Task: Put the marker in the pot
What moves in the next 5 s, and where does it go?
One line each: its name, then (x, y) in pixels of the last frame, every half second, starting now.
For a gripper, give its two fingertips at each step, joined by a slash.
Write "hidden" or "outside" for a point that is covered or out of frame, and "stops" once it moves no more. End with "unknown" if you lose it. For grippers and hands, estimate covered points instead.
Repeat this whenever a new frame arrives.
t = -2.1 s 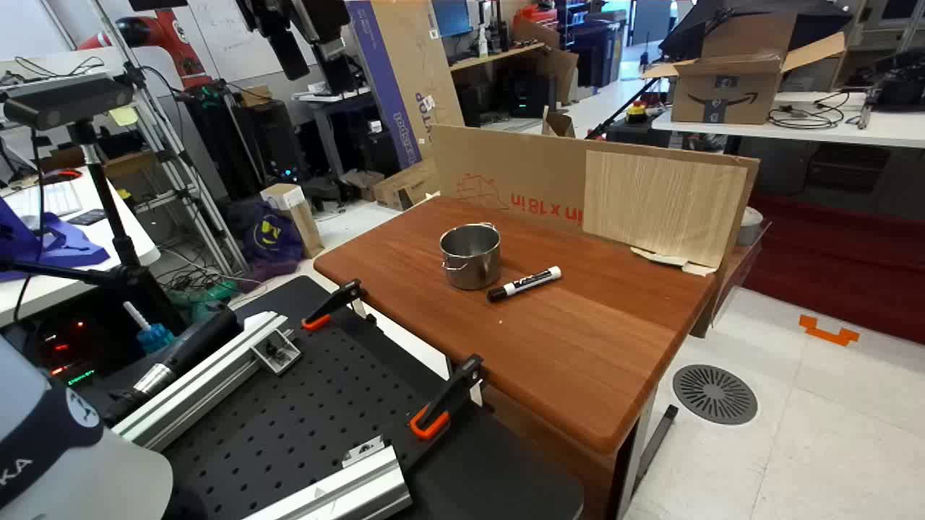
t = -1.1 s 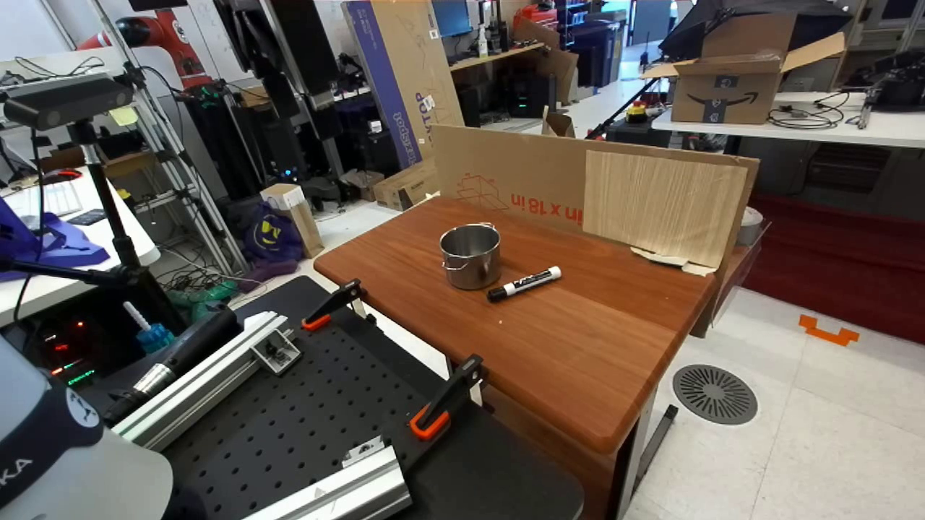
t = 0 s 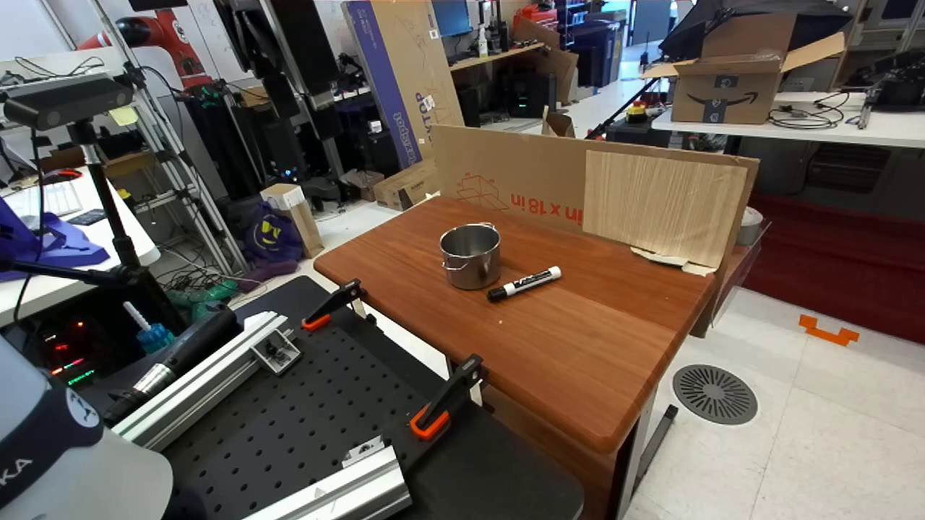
gripper: (330, 136)/(293, 118) (330, 136)/(293, 118) (330, 136)/(293, 118) (330, 136)/(293, 118) (330, 136)/(293, 118) (331, 135)/(293, 118) (361, 115)/(321, 98) (440, 139)/(399, 111) (512, 160)/(475, 128) (550, 209)/(516, 175) (561, 246)/(531, 210)

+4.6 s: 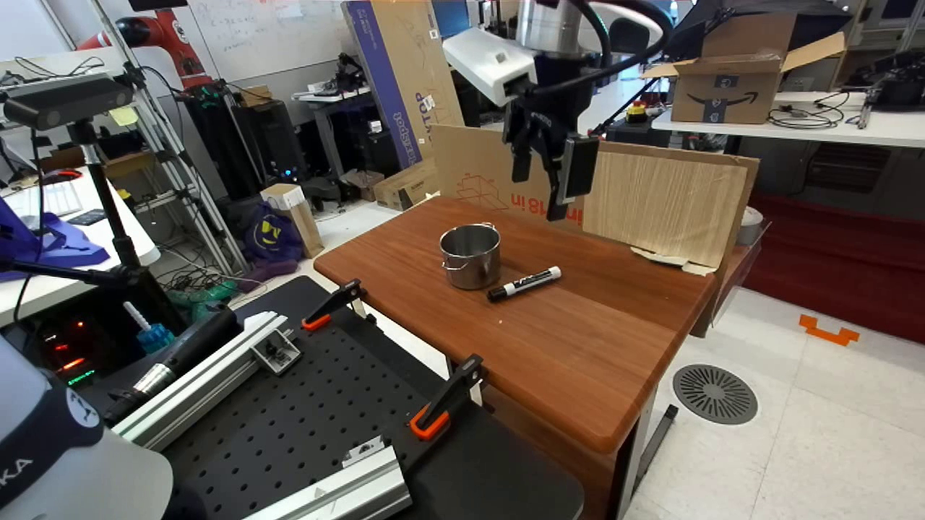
black and white marker: (525, 283) (525, 283) (525, 283) (525, 283) (525, 283) (529, 292) (538, 282) (544, 252) (529, 237) (510, 226) (490, 215)
gripper: (555, 218)/(521, 184) (561, 250)/(532, 214) (554, 274)/(529, 239) (562, 290)/(540, 255) (561, 298)/(540, 265) (563, 295)/(552, 280) (570, 283)/(565, 276) (582, 246)/(576, 238) (566, 216)/(560, 209) (537, 206)/(530, 200) (522, 200)/(516, 194)

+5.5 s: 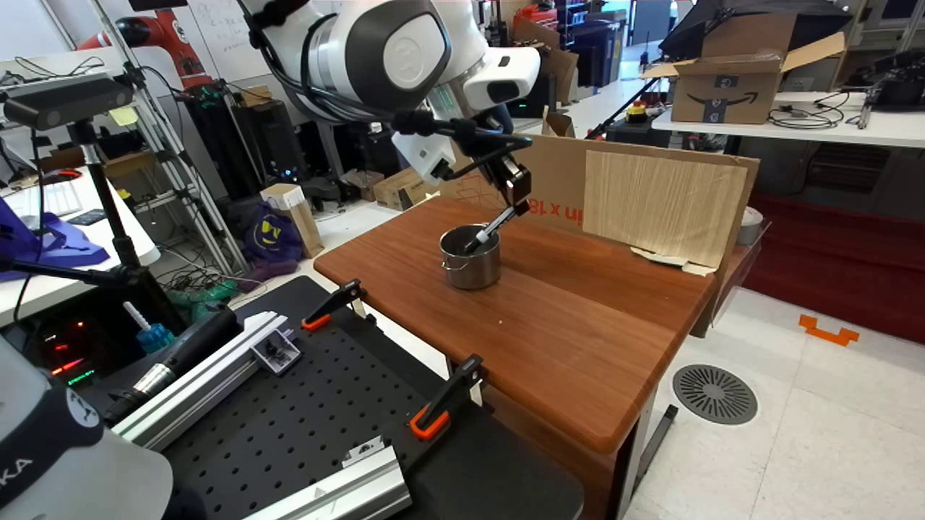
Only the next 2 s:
black and white marker: (491, 228) (486, 234) (482, 239) stops
gripper: (523, 211)/(516, 205) (513, 216)/(506, 211) (511, 221)/(498, 212) (518, 220)/(490, 201) (518, 220)/(489, 201)

